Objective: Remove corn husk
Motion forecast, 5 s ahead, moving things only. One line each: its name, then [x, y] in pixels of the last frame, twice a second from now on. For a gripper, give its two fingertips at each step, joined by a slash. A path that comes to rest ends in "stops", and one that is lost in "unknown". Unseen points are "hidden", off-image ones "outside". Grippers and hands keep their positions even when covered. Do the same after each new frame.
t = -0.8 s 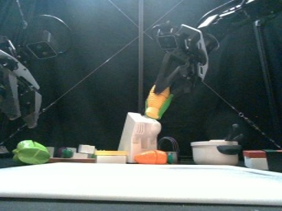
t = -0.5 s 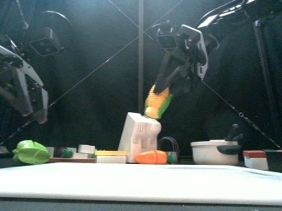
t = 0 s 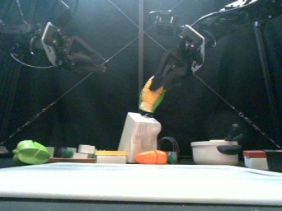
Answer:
yellow toy corn cob: [152, 93] [151, 92] [150, 91] [149, 91] [149, 94] [151, 97] [151, 97] [150, 95] [150, 95] [151, 98] [151, 99]
green toy corn husk: [152, 100] [151, 99] [151, 98] [150, 97] [150, 100] [151, 103] [151, 104] [151, 102] [151, 102] [151, 104] [152, 105]
robot's left gripper: [100, 64]/[99, 56] [121, 80]/[124, 73] [122, 79]/[125, 69] [125, 74]/[119, 72] [133, 75]/[129, 75] [135, 82]/[132, 82] [135, 84]/[133, 83] [133, 87]/[135, 84] [127, 82]/[129, 77] [128, 85]/[132, 76] [131, 89]/[134, 79]
robot's right gripper: [156, 79]/[157, 87] [154, 75]/[155, 81] [155, 75]/[155, 81] [155, 77]/[156, 83] [155, 80]/[155, 86] [155, 82]/[155, 87] [155, 82]/[155, 87] [154, 81]/[154, 86] [156, 83]/[156, 88] [156, 84]/[156, 89] [156, 86]/[156, 90]

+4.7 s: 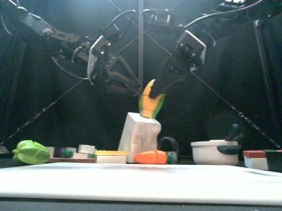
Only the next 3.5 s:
robot's left gripper: [129, 86]/[132, 75] [133, 90]/[136, 81] [132, 92]/[136, 82] [133, 90]/[137, 79] [138, 96]/[142, 86] [139, 96]/[142, 90] [137, 95]/[139, 91] [127, 94]/[129, 90]

